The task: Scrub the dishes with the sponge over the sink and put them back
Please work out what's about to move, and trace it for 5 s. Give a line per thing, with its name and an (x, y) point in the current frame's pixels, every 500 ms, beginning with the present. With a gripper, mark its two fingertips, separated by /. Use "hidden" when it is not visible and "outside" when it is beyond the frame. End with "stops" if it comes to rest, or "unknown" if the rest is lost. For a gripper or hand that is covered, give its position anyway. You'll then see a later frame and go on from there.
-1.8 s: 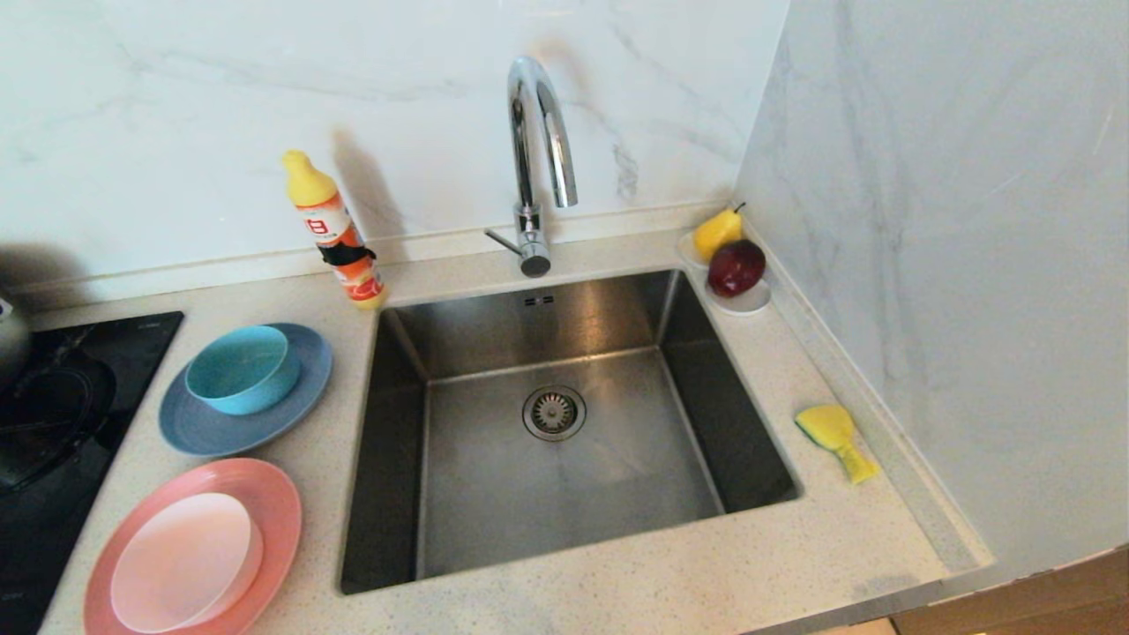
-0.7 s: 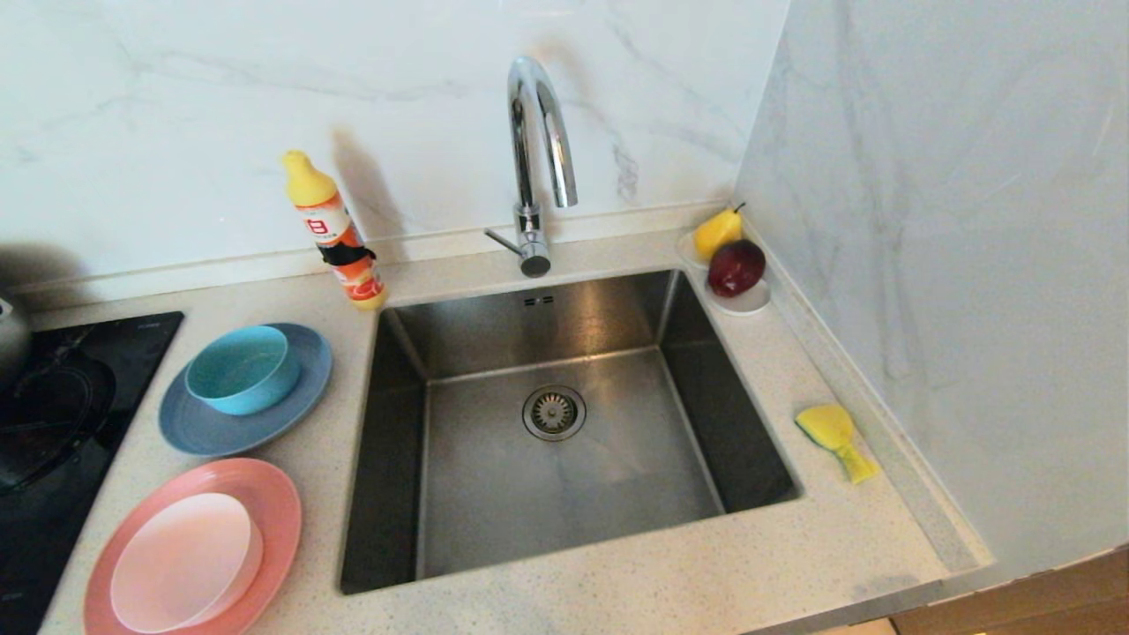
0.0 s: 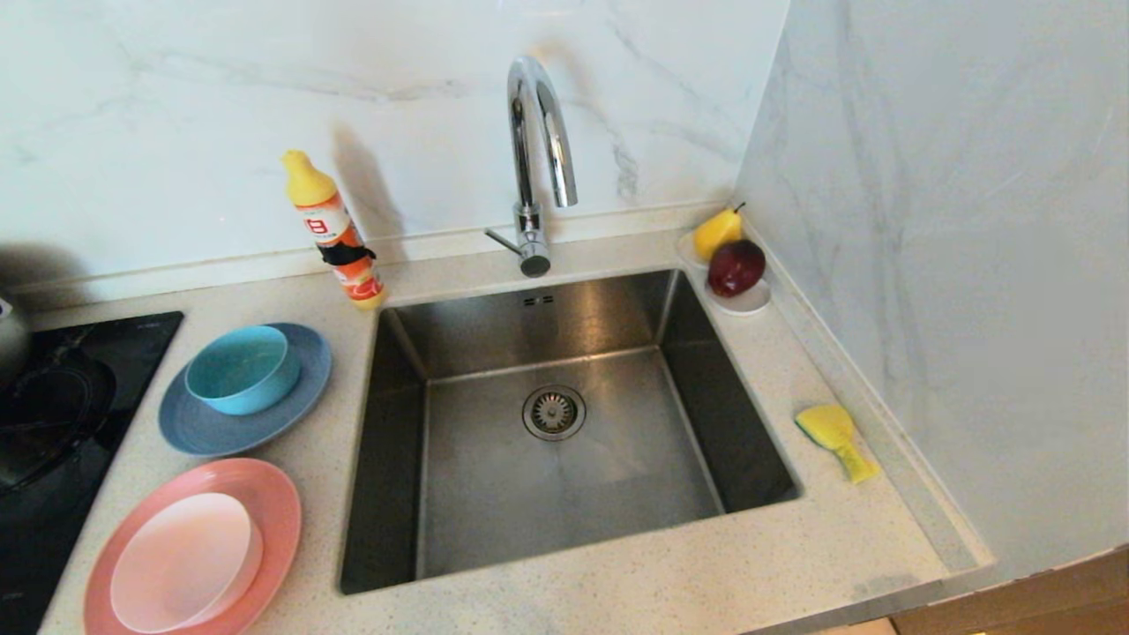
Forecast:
robot's left gripper: outside (188, 290)/(189, 290) (259, 314)/(260, 314) (264, 328)/(304, 324) (269, 328)/(337, 321) (274, 309)/(350, 300) (285, 293)/(361, 284) (299, 287)/(375, 278) (307, 280)/(382, 271) (311, 272)/(385, 263) (313, 265)/(387, 256)

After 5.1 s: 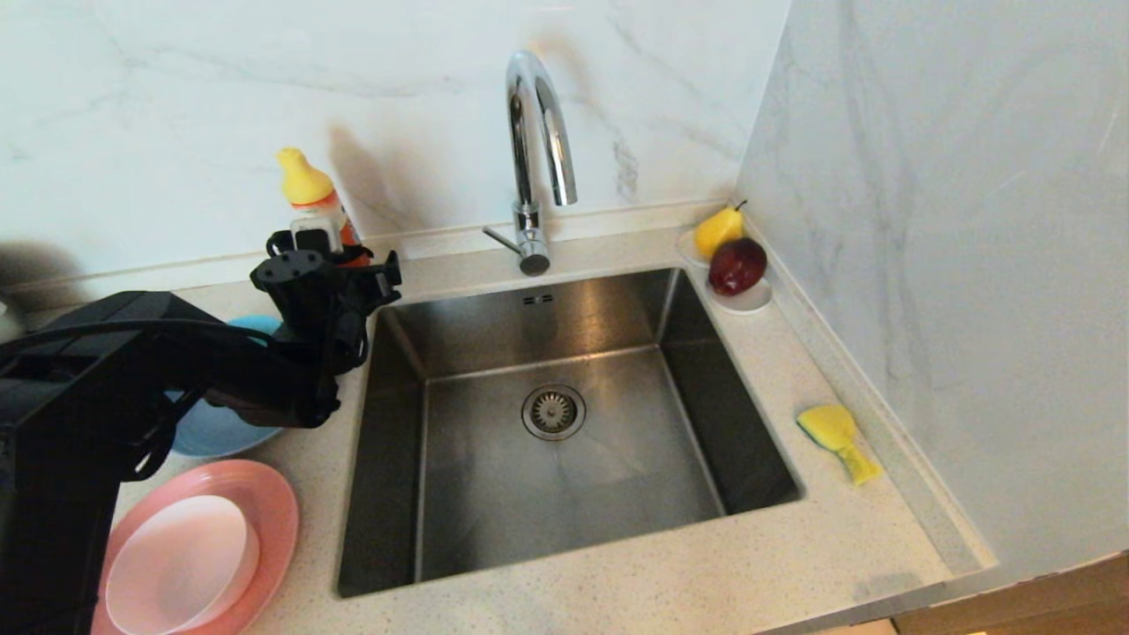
yellow and orange dish soap bottle: (335, 233) (335, 233) (335, 233) (335, 233) (337, 233) (341, 231) (335, 220) (321, 199) (251, 135) (149, 74) (103, 49)
robot's left gripper: (314, 262)/(387, 254) (319, 265)/(392, 257) (320, 262)/(393, 254) (323, 262)/(395, 255) (324, 261)/(396, 254) (341, 262)/(379, 258) (342, 258)/(376, 255) (319, 233)/(356, 228) (266, 186)/(311, 182) (150, 126)/(214, 124) (56, 102)/(135, 110)

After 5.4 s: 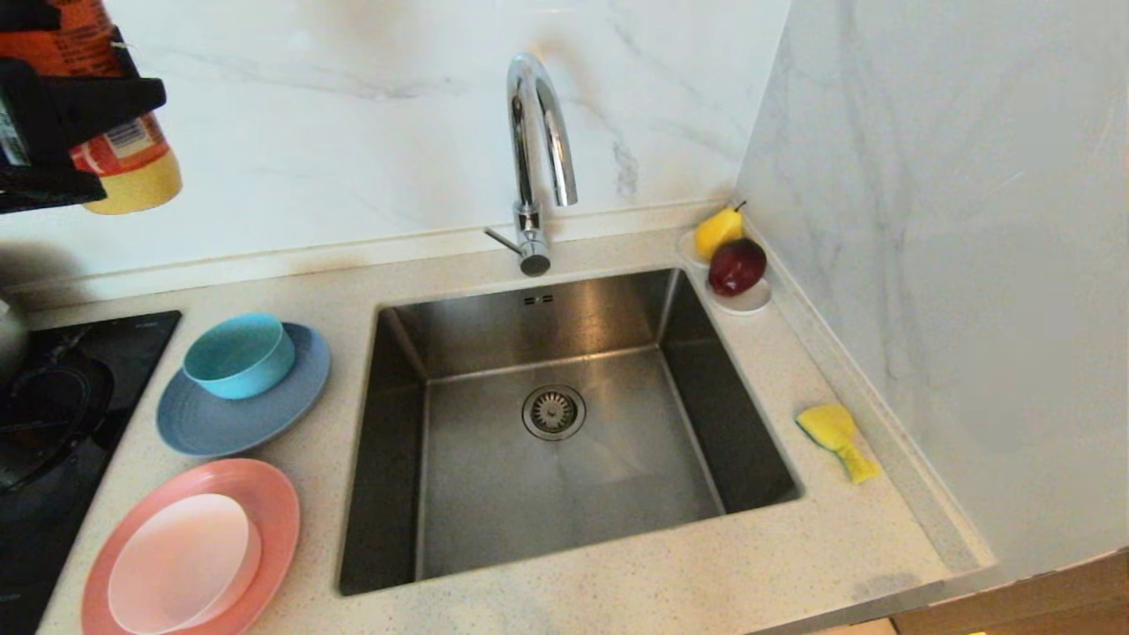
yellow and orange dish soap bottle: (79, 35) (167, 32) (318, 28) (474, 24) (634, 69) (766, 183) (821, 285) (790, 372) (763, 425) (741, 442) (730, 438)
robot's left gripper: (75, 67)/(155, 85) (182, 49)/(258, 80) outside/(345, 20) (434, 18)/(507, 78) (581, 94)/(649, 157) (664, 214)/(714, 275) (695, 324)/(728, 381) (683, 391)/(706, 444) (683, 412)/(700, 460) (672, 425)/(683, 470) (665, 417)/(672, 461)

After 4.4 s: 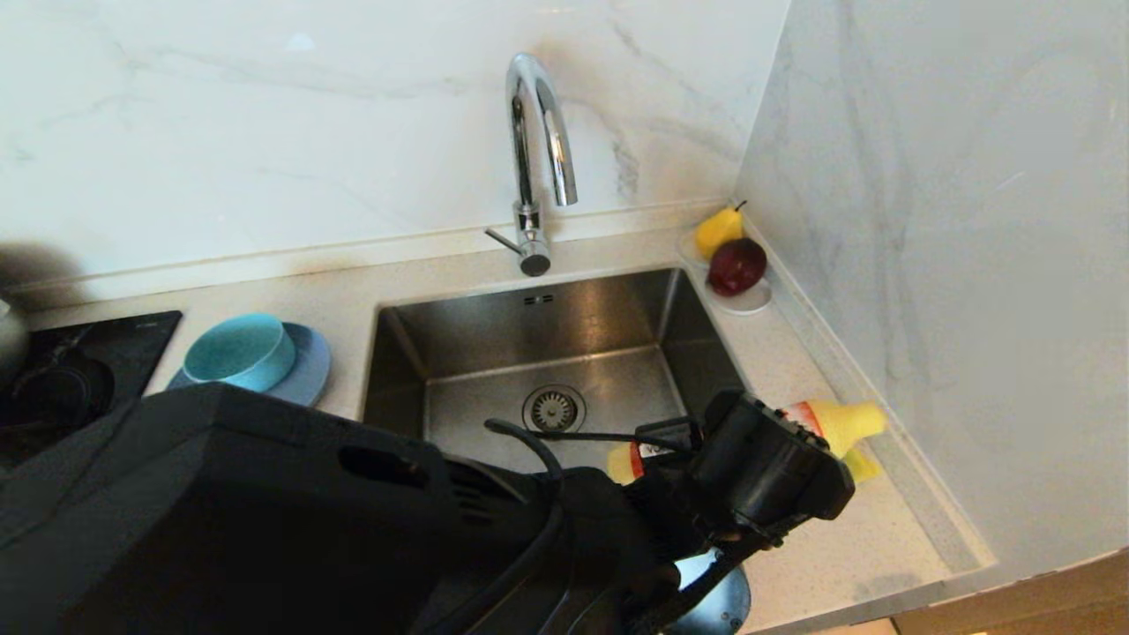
robot's left gripper: (672, 427)/(684, 473) (669, 416)/(677, 459) (660, 407)/(665, 450) (672, 410)/(675, 453) (676, 421)/(676, 462) (684, 419)/(683, 459) (685, 420)/(684, 460) (683, 404)/(685, 443) stops

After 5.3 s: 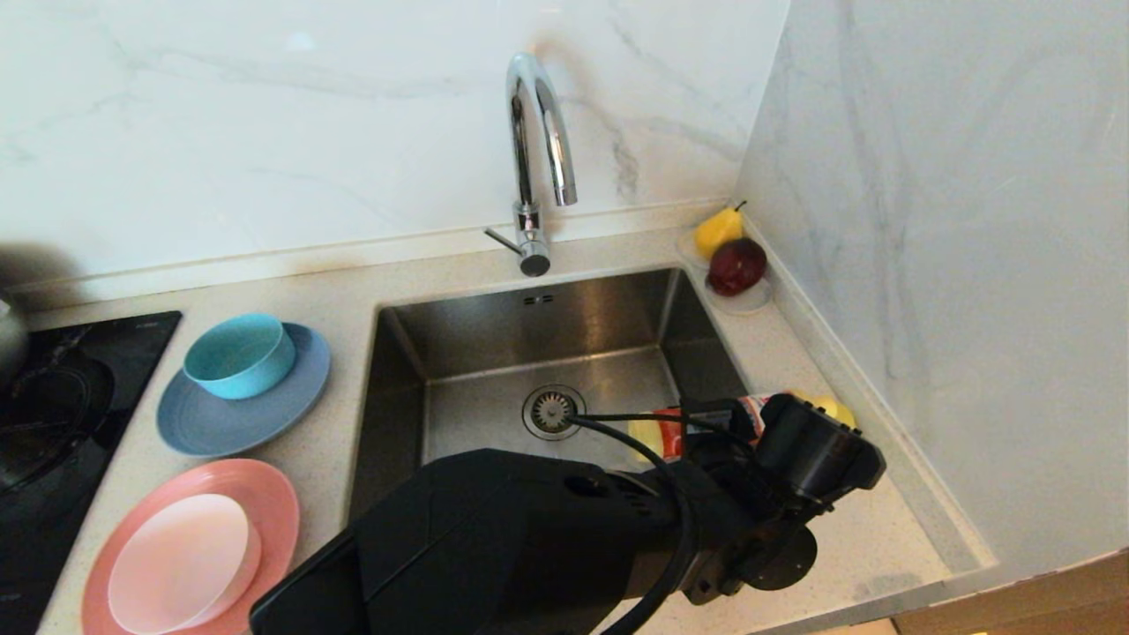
yellow and orange dish soap bottle: (743, 427) (744, 433) (741, 420) (741, 421) (744, 436) (743, 432) (746, 421) (766, 384) (812, 257) (769, 96) (654, 8)
robot's left gripper: (683, 400)/(684, 438) (685, 409)/(685, 447) (684, 395)/(686, 433) (688, 396)/(689, 434) (691, 412)/(691, 450) (689, 412)/(692, 450) (691, 409)/(700, 445) (705, 382)/(726, 417) (727, 282)/(765, 316) (715, 135)/(773, 165) (615, 21)/(685, 36)

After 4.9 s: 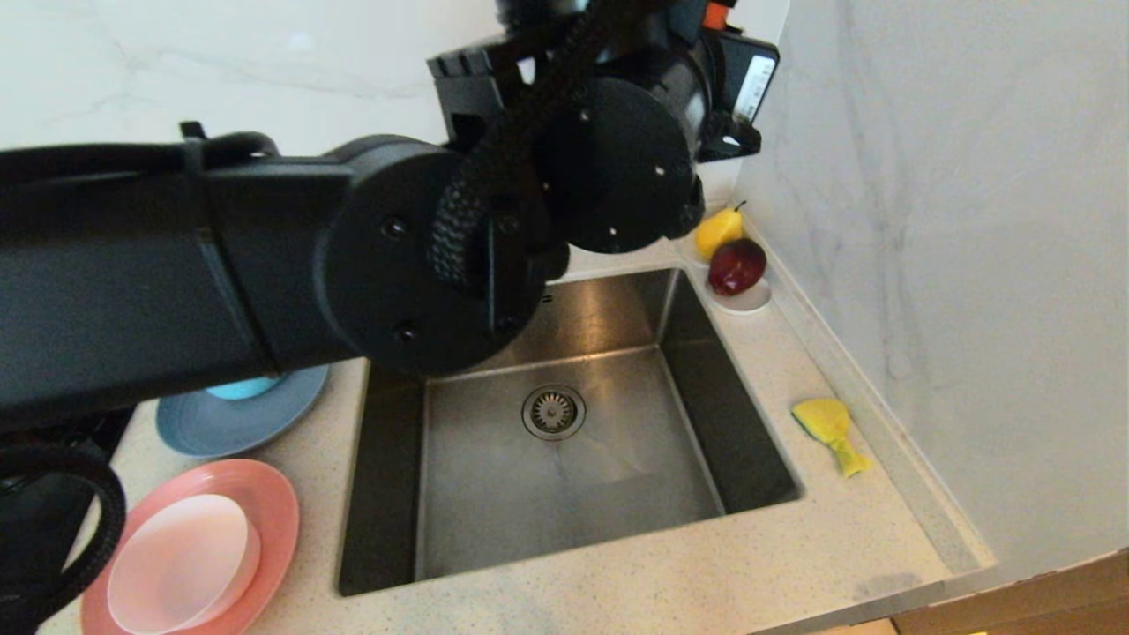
yellow and orange dish soap bottle: (677, 9) (506, 1) (342, 2) (212, 13) (190, 60) (245, 125) (289, 168) (315, 191) (336, 209) stops
robot's left gripper: (634, 36)/(703, 53) outside outside (151, 10)/(219, 6) (178, 125)/(234, 119) (232, 189)/(279, 180) (280, 221)/(320, 214) (301, 227)/(339, 219) (316, 246)/(351, 238) stops

